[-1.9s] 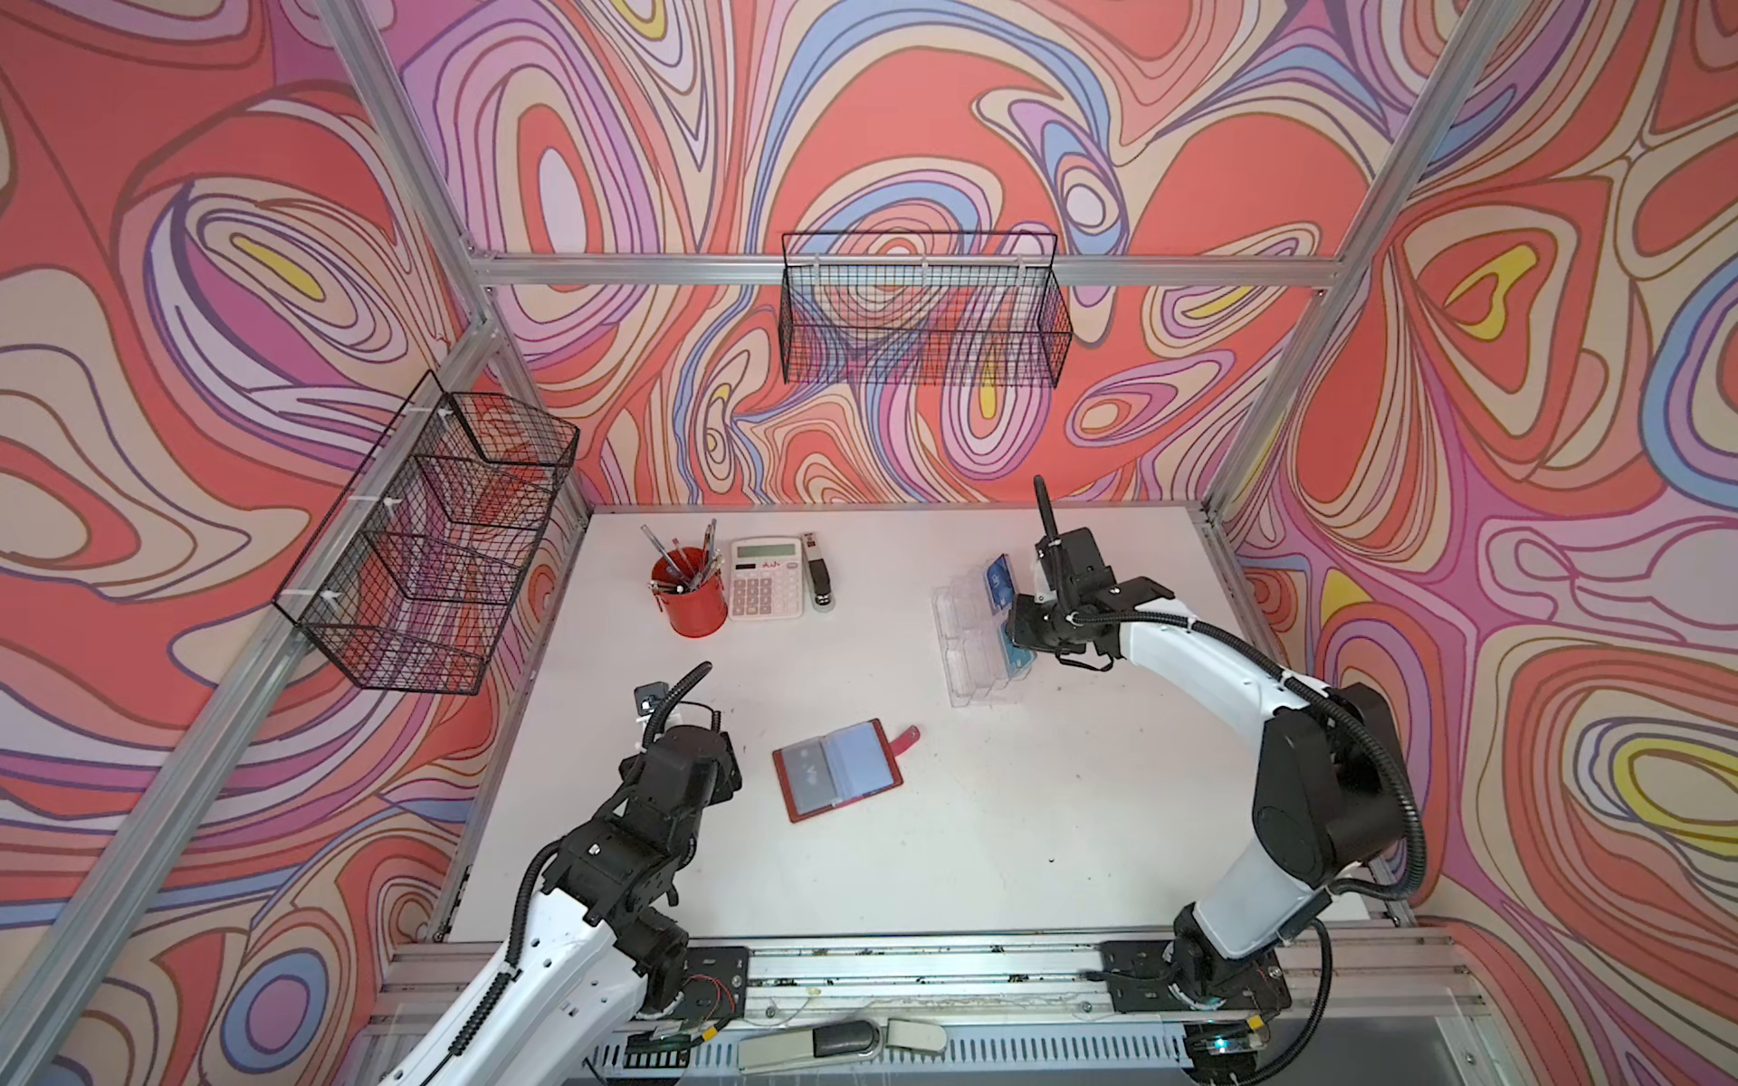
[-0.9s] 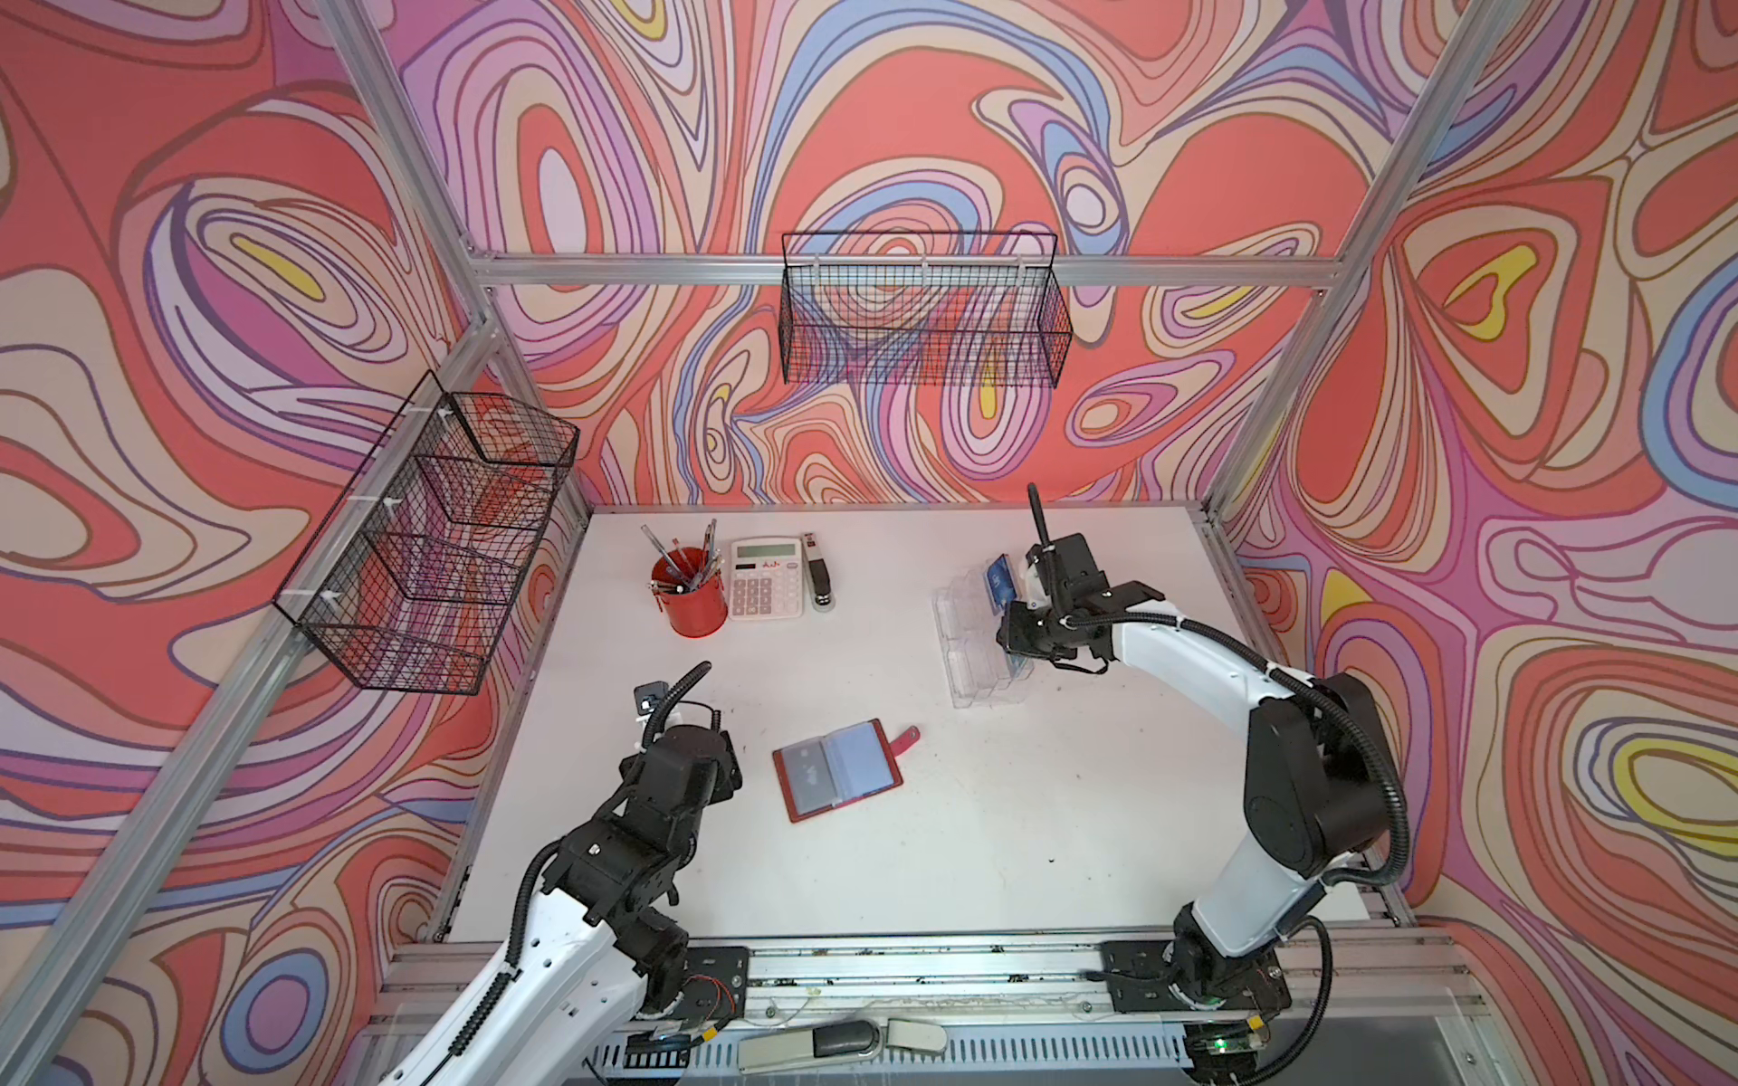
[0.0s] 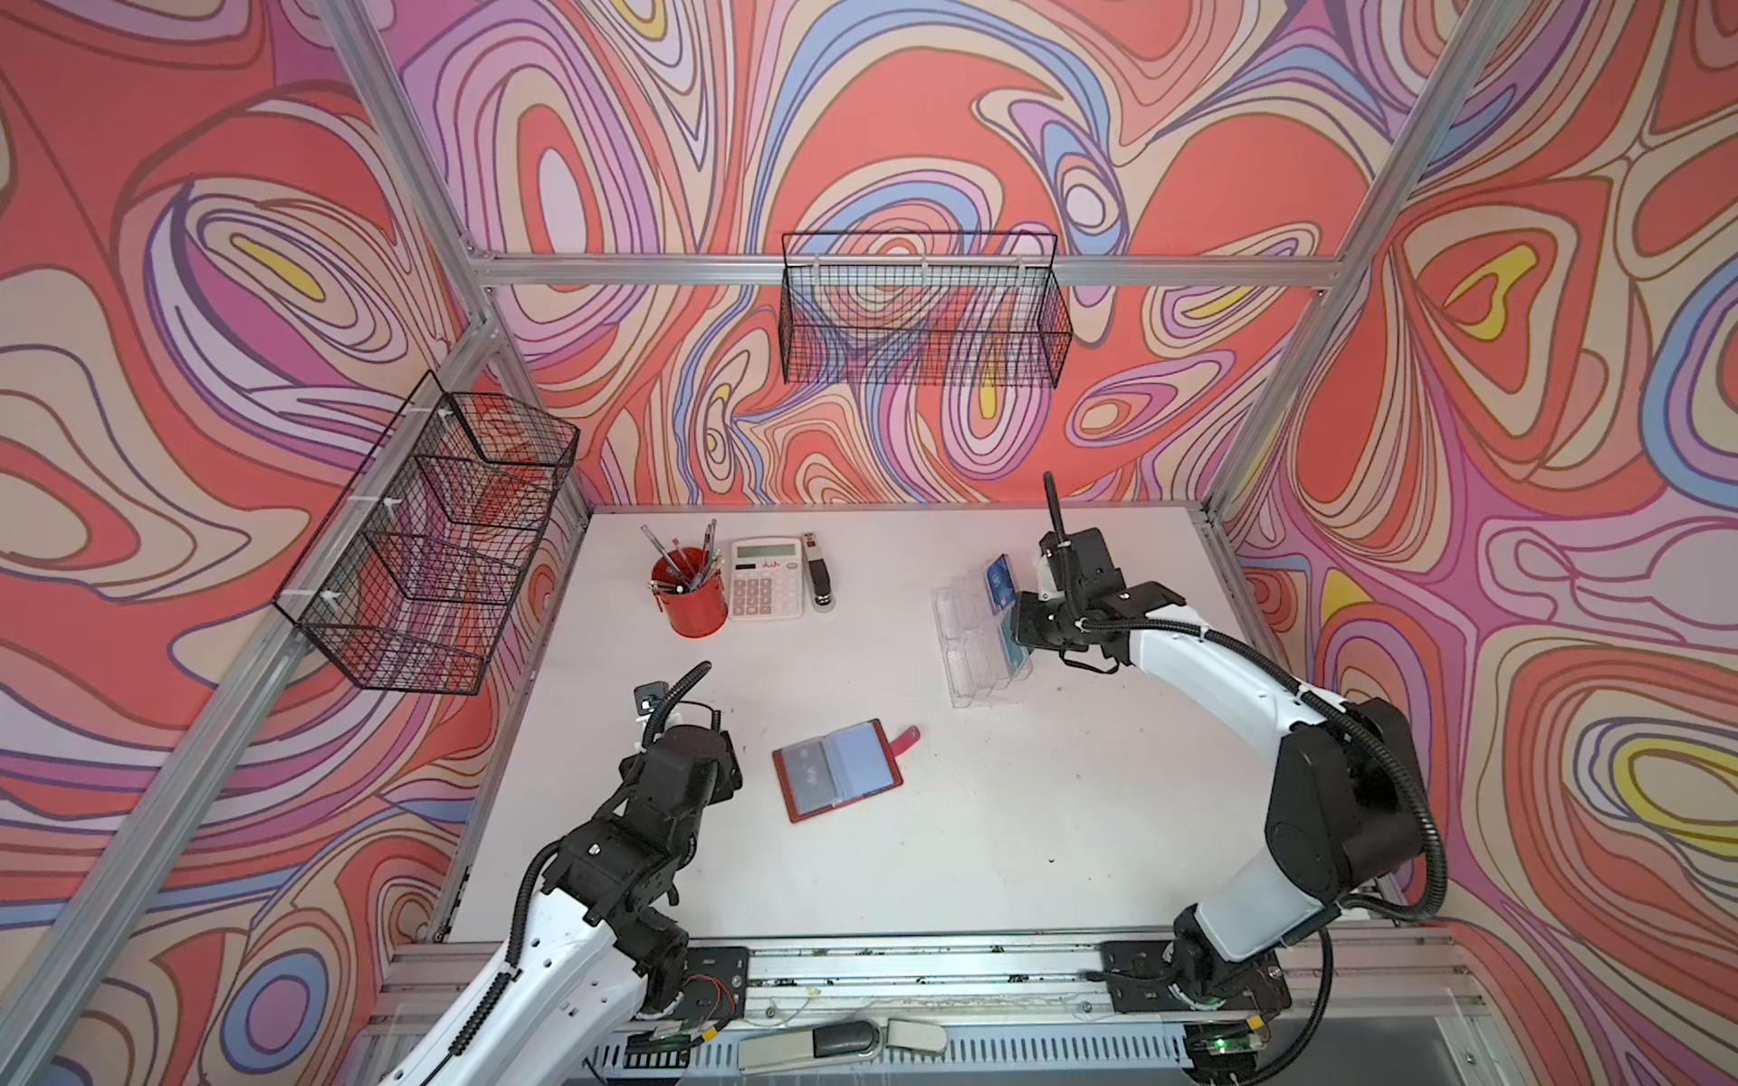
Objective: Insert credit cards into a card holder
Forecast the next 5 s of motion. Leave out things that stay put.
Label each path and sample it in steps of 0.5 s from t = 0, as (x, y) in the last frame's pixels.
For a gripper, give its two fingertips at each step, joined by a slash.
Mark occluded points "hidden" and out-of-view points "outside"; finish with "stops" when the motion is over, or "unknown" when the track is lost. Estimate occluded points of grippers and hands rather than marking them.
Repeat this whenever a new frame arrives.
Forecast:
dark credit card: (1024, 619) (1029, 619) (1054, 603) (926, 692) (868, 733) (855, 746) (845, 754) (837, 758) (834, 763) stops
robot's left gripper: (664, 748)/(721, 733) (664, 748)/(721, 733) (659, 751)/(719, 730) (710, 790)/(761, 740) (730, 823)/(767, 770) (756, 819)/(789, 768) (768, 806)/(800, 757) (773, 797)/(805, 750) (781, 792)/(810, 748) stops
robot's right gripper: (1013, 624)/(1021, 625) (1030, 619)/(1030, 619) (1056, 598)/(1056, 598) (899, 686)/(899, 686) (869, 732)/(869, 732) (851, 751)/(851, 751) (841, 752)/(841, 752) (838, 754)/(838, 754) (828, 762)/(828, 762) (831, 764)/(840, 766) (829, 763)/(842, 763)

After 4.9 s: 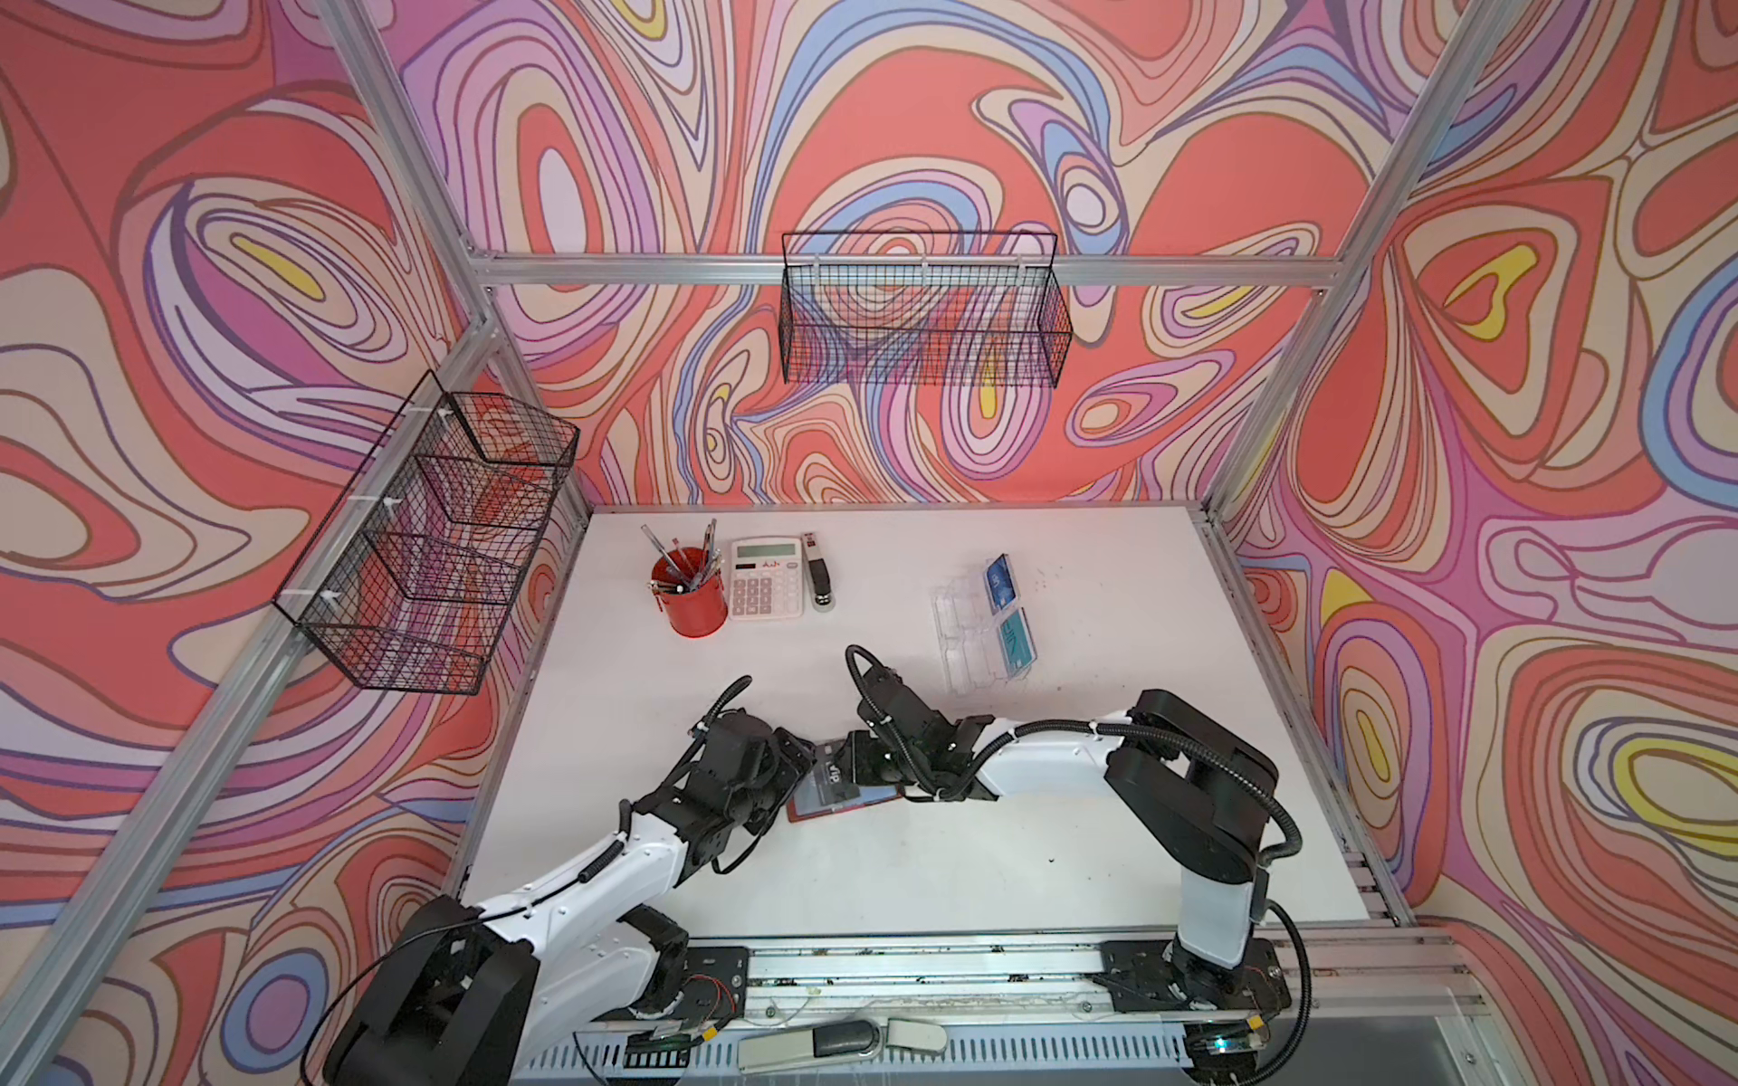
robot's left gripper: (785, 791)/(814, 749) (789, 789)/(818, 748) (786, 793)/(815, 752) (784, 797)/(813, 755) (784, 797)/(813, 754) (784, 797)/(813, 755) (785, 797)/(813, 755) (790, 792)/(813, 760) (793, 774)/(807, 762) (816, 761)/(834, 750) (828, 750)/(833, 747)
robot's right gripper: (835, 760)/(849, 761) (814, 769)/(825, 768) (838, 753)/(855, 751) (859, 753)/(875, 752) (862, 756)/(879, 755) (865, 752)/(883, 751) (859, 754)/(876, 754) (837, 764)/(852, 763) stops

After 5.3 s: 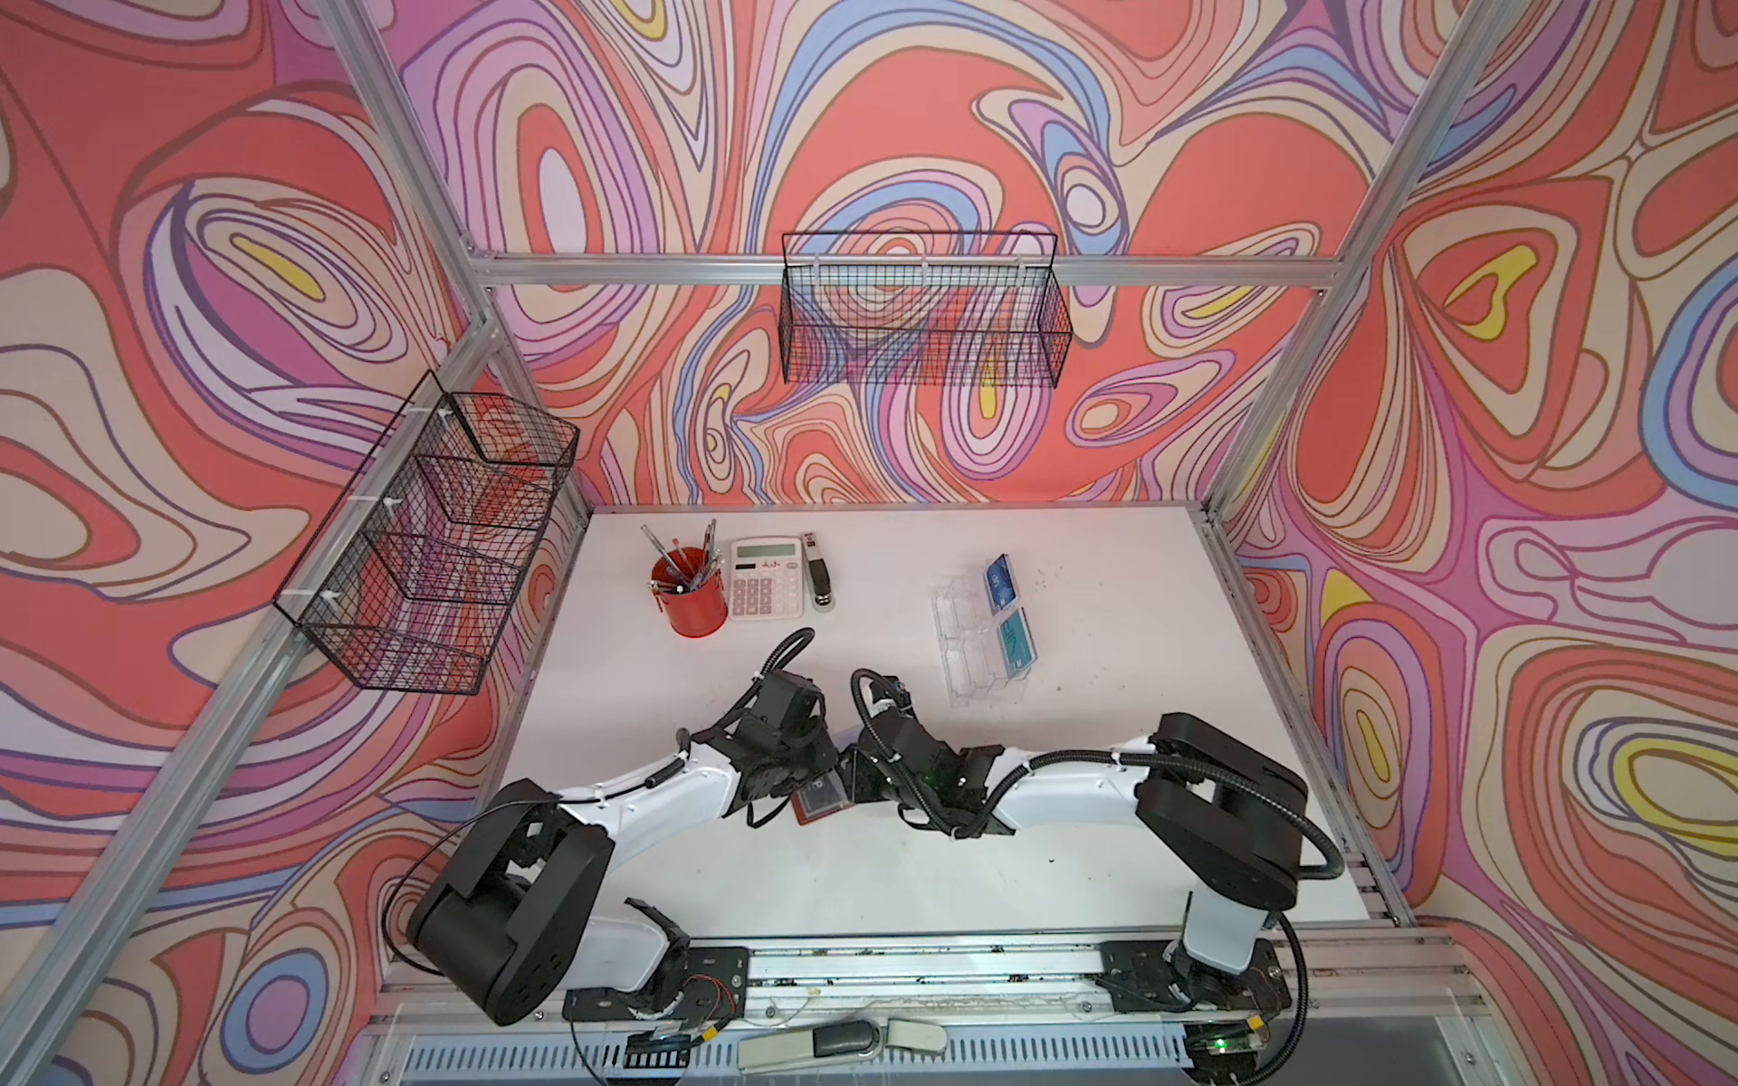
robot's left gripper: (829, 754)/(832, 753) (832, 757)/(832, 757) (816, 746)/(820, 743) (740, 776)/(759, 760) (717, 784)/(757, 755) (669, 756)/(739, 734) stops
robot's right gripper: (835, 761)/(854, 761) (843, 772)/(864, 772) (816, 778)/(835, 777) (794, 789)/(812, 786) (836, 730)/(856, 727) (1023, 579)/(1053, 586) (1005, 622)/(1026, 626) (1011, 631)/(1033, 634) (1005, 635)/(1023, 638) (999, 642)/(1015, 645) (1008, 627)/(1022, 629)

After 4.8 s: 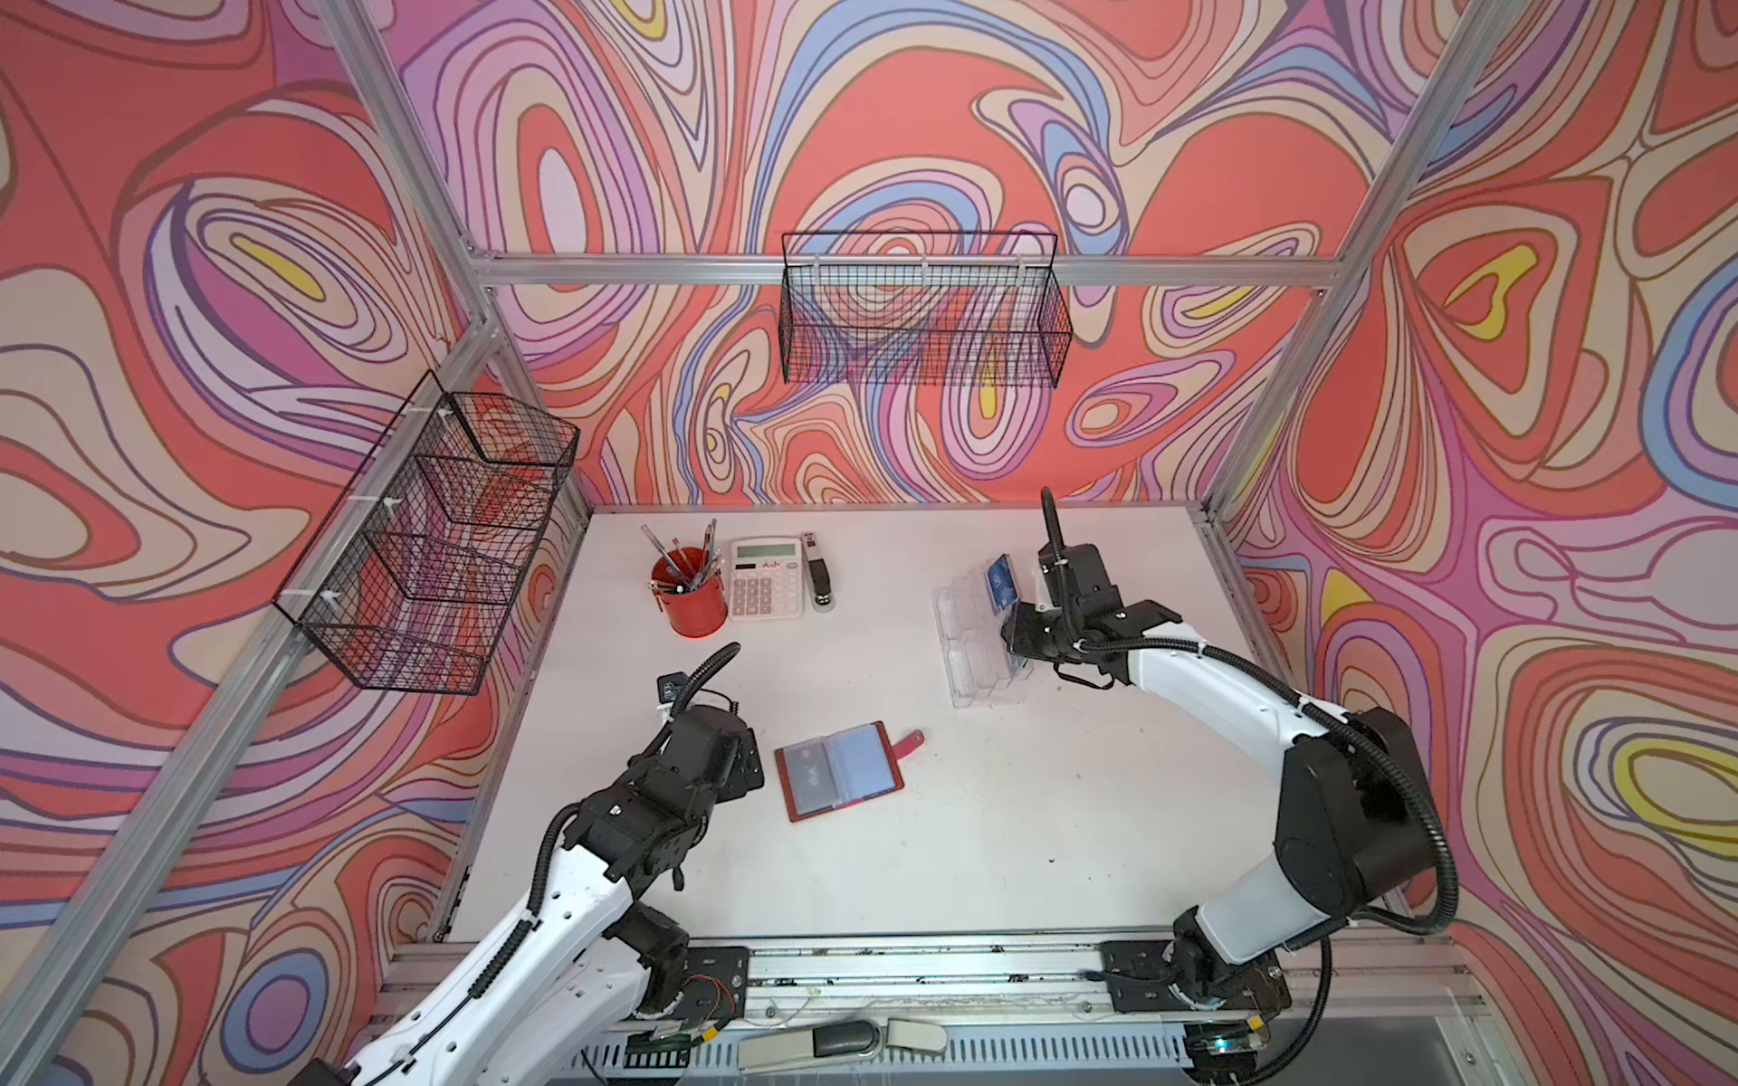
black credit card: (1013, 630) (1021, 627) (1029, 624) (1056, 615) (987, 670) (868, 723) (834, 728) (836, 714) (844, 719) (848, 720) (862, 726)
robot's left gripper: (673, 757)/(743, 740) (673, 757)/(743, 740) (673, 757)/(743, 740) (686, 757)/(754, 737) (779, 757)/(803, 741) (813, 745)/(827, 729) (845, 731)/(848, 726) (846, 713)/(846, 713) (855, 719)/(855, 719) (851, 721)/(855, 720) (754, 755)/(790, 731)
robot's right gripper: (1004, 631)/(1020, 634) (1014, 629)/(1021, 631) (1027, 622)/(1027, 622) (1057, 609)/(1057, 609) (993, 684)/(993, 684) (880, 720)/(880, 720) (857, 731)/(857, 731) (849, 725)/(855, 727) (859, 719)/(865, 719) (860, 717)/(860, 717) (875, 721)/(875, 721)

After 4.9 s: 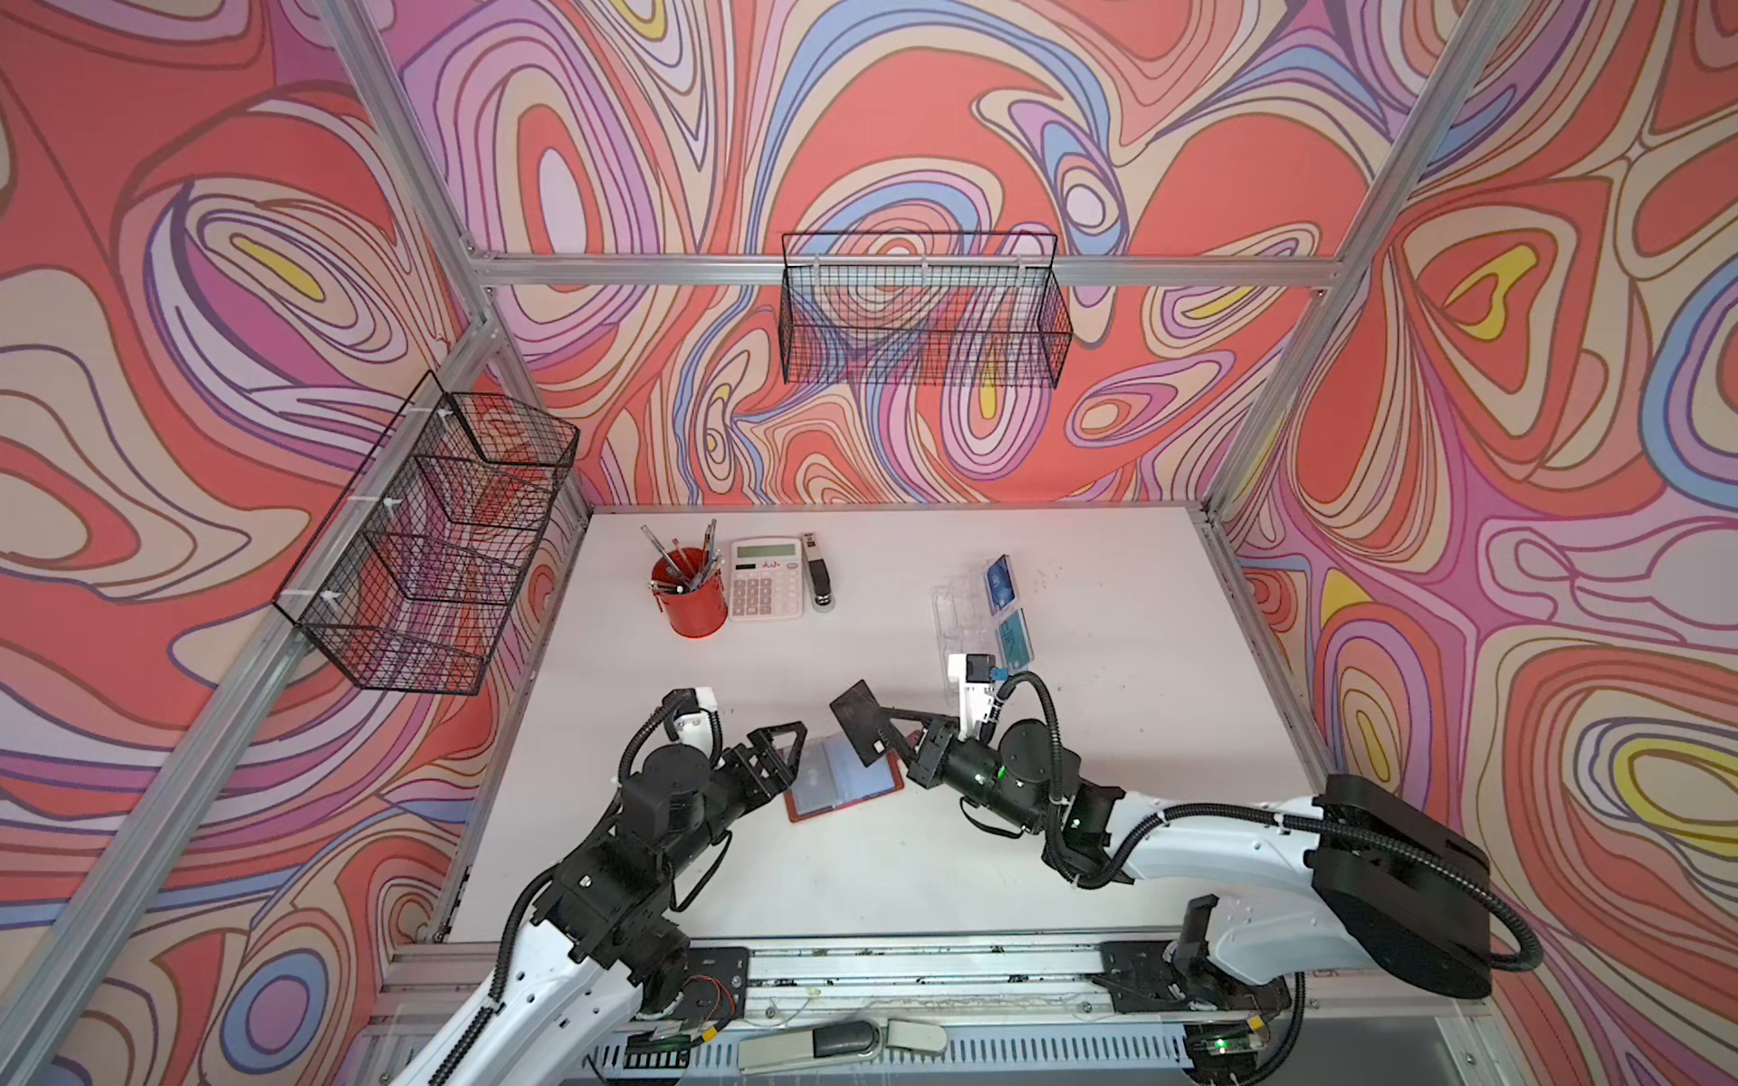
black credit card: (864, 722) (857, 739) (851, 757) (845, 762) stops
robot's left gripper: (769, 748)/(804, 727) (737, 785)/(774, 751) (749, 793)/(790, 751) (758, 794)/(799, 752) (775, 792)/(813, 754) stops
robot's right gripper: (877, 714)/(877, 714) (872, 748)/(872, 748) (861, 750)/(861, 750) (855, 753)/(855, 753) (853, 756)/(853, 756) (862, 756)/(862, 756) (852, 756)/(852, 756) stops

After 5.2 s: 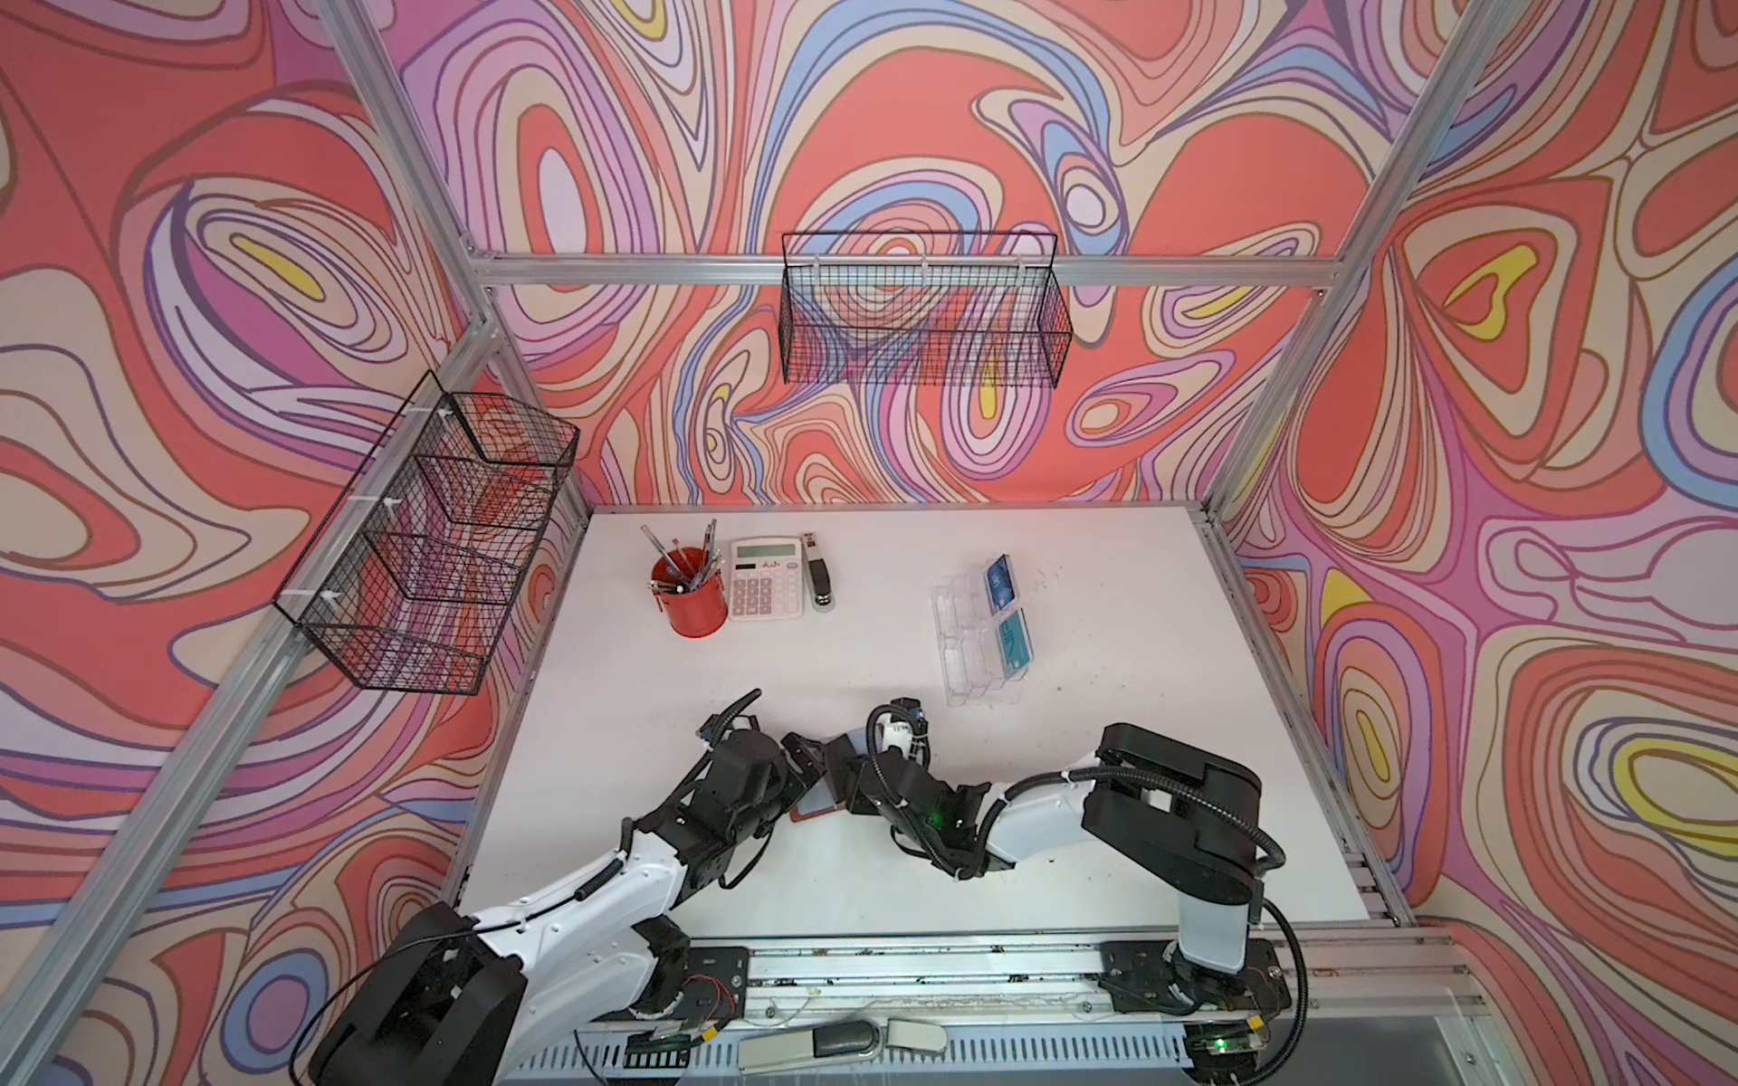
robot's right gripper: (845, 762)/(856, 763) (834, 764)/(848, 765) (855, 762)/(881, 764) (858, 781)/(877, 783) (847, 798)/(866, 798) (832, 796)/(850, 797) (822, 794)/(841, 794) (828, 784)/(848, 783) (855, 758)/(872, 759) (833, 760)/(844, 761) (853, 745)/(870, 745)

